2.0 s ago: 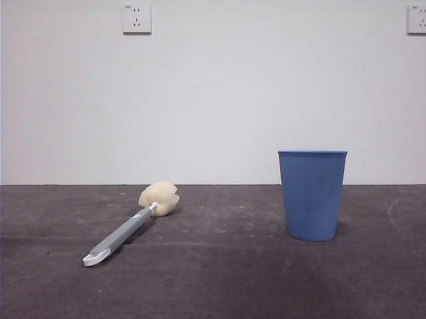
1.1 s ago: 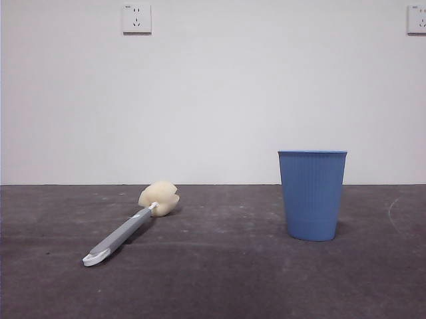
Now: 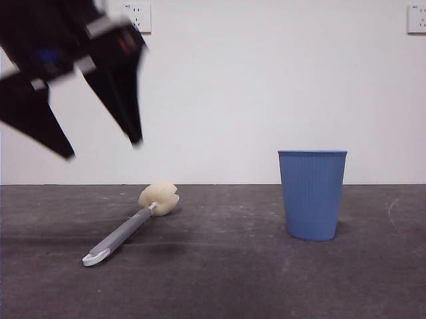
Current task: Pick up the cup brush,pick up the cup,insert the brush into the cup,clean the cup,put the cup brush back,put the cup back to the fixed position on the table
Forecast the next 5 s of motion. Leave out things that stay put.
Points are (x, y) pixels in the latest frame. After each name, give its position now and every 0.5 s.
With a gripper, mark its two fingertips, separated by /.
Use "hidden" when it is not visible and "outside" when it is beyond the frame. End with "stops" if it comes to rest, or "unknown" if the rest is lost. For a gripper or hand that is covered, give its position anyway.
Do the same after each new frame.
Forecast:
sponge cup brush with grey handle: (135, 221) (135, 221) (135, 221) (138, 221) (142, 191) (127, 71) (116, 16) (115, 21) (116, 21) (116, 22) (110, 46)
blue ribbed plastic cup: (312, 195) (312, 195) (312, 195) (312, 195) (312, 195) (312, 195) (312, 195) (312, 195) (312, 195) (311, 187) (309, 153)
left gripper: (71, 158)/(137, 144) (68, 232)/(143, 233) (69, 250)/(135, 257) (94, 251)/(118, 256) (92, 218)/(110, 222) (72, 93)/(91, 94) (56, 35)/(75, 35) (52, 39)/(70, 40) (51, 40)/(69, 41) (49, 40)/(67, 42) (19, 58)/(32, 64)
right gripper: outside outside outside outside outside (374, 86)/(425, 133) (345, 142)/(401, 179) (311, 192)/(363, 210) (284, 217)/(333, 221) (285, 215)/(323, 218) (284, 185)/(322, 191)

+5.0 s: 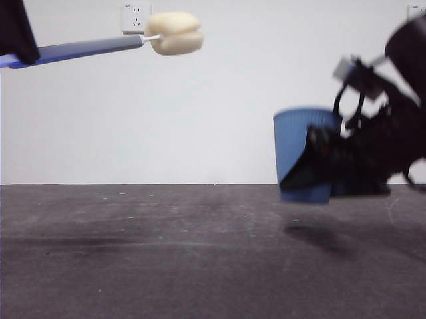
sponge cup brush with grey handle: (110, 45) (110, 71) (139, 112) (151, 122) (189, 139) (170, 139) (133, 129) (156, 126) (192, 138) (163, 131) (120, 120)
blue ribbed plastic cup: (307, 155) (354, 105) (378, 117) (333, 121) (308, 137) (297, 145) (295, 146) (293, 146) (295, 147) (294, 146) (292, 152)
left gripper: (19, 58)/(32, 64) outside outside (0, 132)/(8, 136) (72, 144)/(78, 149) (43, 132)/(47, 137) outside (49, 106)/(55, 112) (77, 128)/(84, 134) outside outside
right gripper: (280, 187)/(319, 193) (364, 152)/(387, 141) (424, 160)/(423, 136) (381, 162)/(361, 128) (359, 169)/(332, 131) (346, 174)/(319, 134) (342, 175)/(315, 134) (342, 175)/(315, 134) (344, 175)/(317, 134) (341, 175)/(315, 134) (336, 174)/(315, 136)

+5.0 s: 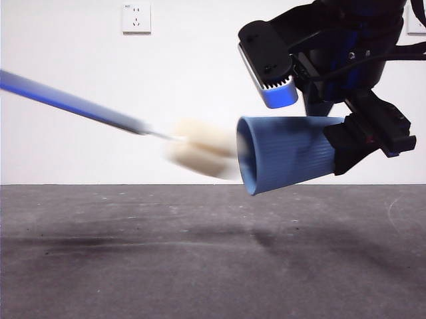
sponge cup brush with grey handle: (118, 120) (79, 53) (94, 135) (128, 199) (132, 217) stops
blue ribbed plastic cup: (292, 152) (287, 81) (301, 0) (301, 0) (301, 0) (301, 14) (303, 69) (293, 129) (297, 166) (303, 188) (307, 193)
left gripper: outside outside (43, 141)/(62, 139) (84, 212)/(102, 213) (90, 247)/(120, 244) (75, 219)/(139, 199) (48, 100)/(105, 64) (33, 61)/(89, 18) (26, 70)/(83, 31) stops
right gripper: (336, 174)/(315, 136) (312, 126)/(308, 95) (274, 8)/(319, 15) (274, 8)/(319, 15) (274, 8)/(319, 15) (275, 28)/(321, 34) (279, 104)/(327, 105) (271, 169)/(318, 168) (276, 201)/(320, 201) (281, 221)/(325, 221) (287, 214)/(336, 216)

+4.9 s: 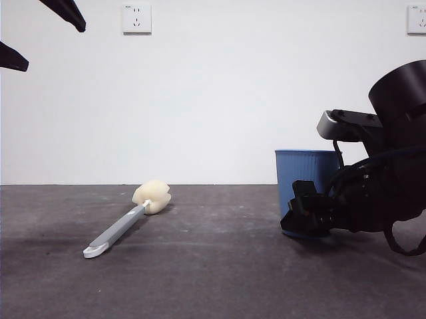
left gripper: (27, 68)/(84, 31) (29, 71)/(85, 32) (42, 69)/(88, 29) (67, 55)/(95, 14) (77, 41)/(100, 0) (75, 41)/(99, 0) outside outside outside outside outside
right gripper: (282, 225)/(328, 224) (302, 186)/(354, 195) (315, 161)/(371, 177) outside outside outside outside outside outside outside outside

